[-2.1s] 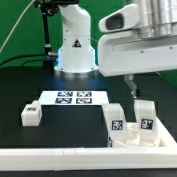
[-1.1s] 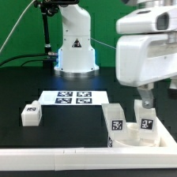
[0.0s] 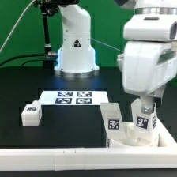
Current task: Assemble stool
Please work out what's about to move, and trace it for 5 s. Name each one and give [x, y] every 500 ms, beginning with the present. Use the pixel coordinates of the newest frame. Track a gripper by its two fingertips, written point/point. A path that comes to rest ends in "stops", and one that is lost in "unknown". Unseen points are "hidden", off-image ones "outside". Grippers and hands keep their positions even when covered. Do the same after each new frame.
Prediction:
white stool leg: [144, 121] [145, 121] [152, 122] [151, 122] [155, 123] [157, 124] stops
white stool leg: [113, 122] [112, 122] [116, 123] stops
gripper: [150, 112]/[154, 107] [145, 112]/[158, 109] [145, 111]/[164, 111] [143, 110]/[162, 112] [148, 108]/[158, 112] [148, 106]/[161, 114] [144, 98]/outside [140, 103]/[175, 101] [146, 108]/[175, 102] [158, 116]/[167, 107] [158, 118]/[163, 109]

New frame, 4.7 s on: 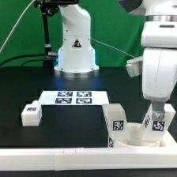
white stool leg: [157, 124] [156, 123] [154, 123] [152, 124] [150, 125] [148, 125] [147, 124] stops
gripper: [159, 118]/[163, 109] [158, 116]/[162, 111] [150, 116]/[162, 113] [144, 115]/[163, 116] [142, 115]/[161, 117] [144, 113]/[151, 117] [145, 111]/[153, 118] [140, 101]/[171, 104] [135, 101]/[173, 101] [127, 105]/[162, 101] [147, 109]/[164, 101]

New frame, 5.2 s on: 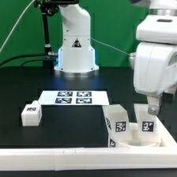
white stool leg: [147, 124] [147, 124] [146, 125] [146, 125] [149, 125] [150, 125] [152, 125] [157, 127] [158, 130] [155, 129] [152, 128]
white stool leg: [118, 124] [118, 124] [117, 124] [116, 123] [116, 123] [116, 123] [115, 122] [117, 118] [119, 116] [117, 118] [114, 119]
round white stool seat: [134, 139] [134, 139] [134, 139] [134, 139] [134, 139] [134, 139] [134, 138] [134, 136] [134, 135] [133, 136] [132, 137]
gripper: [156, 113]/[167, 103] [155, 119]/[151, 108] [151, 116]/[154, 110] [148, 115]/[157, 111] [143, 113]/[161, 113] [143, 111]/[162, 113] [144, 110]/[159, 115] [155, 111]/[161, 116] [160, 111]/[159, 116] [168, 112]/[164, 118] [165, 95]/outside

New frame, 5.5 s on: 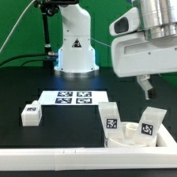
white stool leg: [149, 127] [149, 127] [149, 127] [149, 127] [150, 126] [151, 125] [148, 125] [138, 127] [127, 128] [120, 127] [118, 127]
white stool leg: [111, 121] [111, 121] [111, 121] [111, 121] [112, 121] [113, 119] [114, 116] [113, 115] [119, 114] [125, 113] [130, 113]
round white stool seat: [131, 139] [131, 139] [131, 139] [131, 139] [131, 138] [132, 137] [132, 136] [133, 137] [134, 138] stops
gripper: [158, 98]/outside [145, 107]/outside [142, 114]/[167, 106] [151, 118]/[163, 109] [150, 125]/[163, 116] [151, 123]/[160, 118] [141, 124]/[156, 122] [128, 124]/[148, 124] [117, 124]/[134, 127] [112, 122]/[123, 126] [112, 120]/[121, 125]

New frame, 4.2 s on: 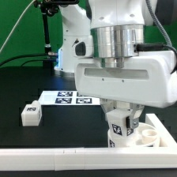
white stool leg: [122, 127] [119, 127] [118, 126] stops
white stool leg: [123, 113] [127, 113] [131, 113] stops
gripper: [114, 123]/[128, 127] [112, 120]/[121, 125] [106, 113]/[122, 121] [90, 102]/[109, 108] [79, 104]/[101, 108] [39, 102]/[67, 105] [36, 104]/[70, 105] [20, 111]/[52, 110] [15, 114]/[46, 112] [15, 110]/[45, 109] [16, 115]/[44, 113]

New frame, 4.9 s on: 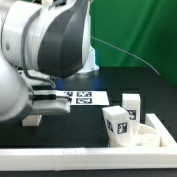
white stool leg: [32, 114] [32, 114] [33, 108] [34, 94] [47, 77] [80, 62] [118, 64] [146, 67] [144, 74] [147, 80] [156, 92]
gripper: [14, 114]/[42, 113] [19, 116]/[45, 115] [24, 115]/[38, 115] [26, 90]/[41, 89] [23, 85]/[40, 84] [56, 63]/[75, 64] [96, 59]/[115, 59] [138, 59]/[158, 58] [133, 68]/[154, 67] [136, 66]/[157, 65] [150, 89]/[170, 88]

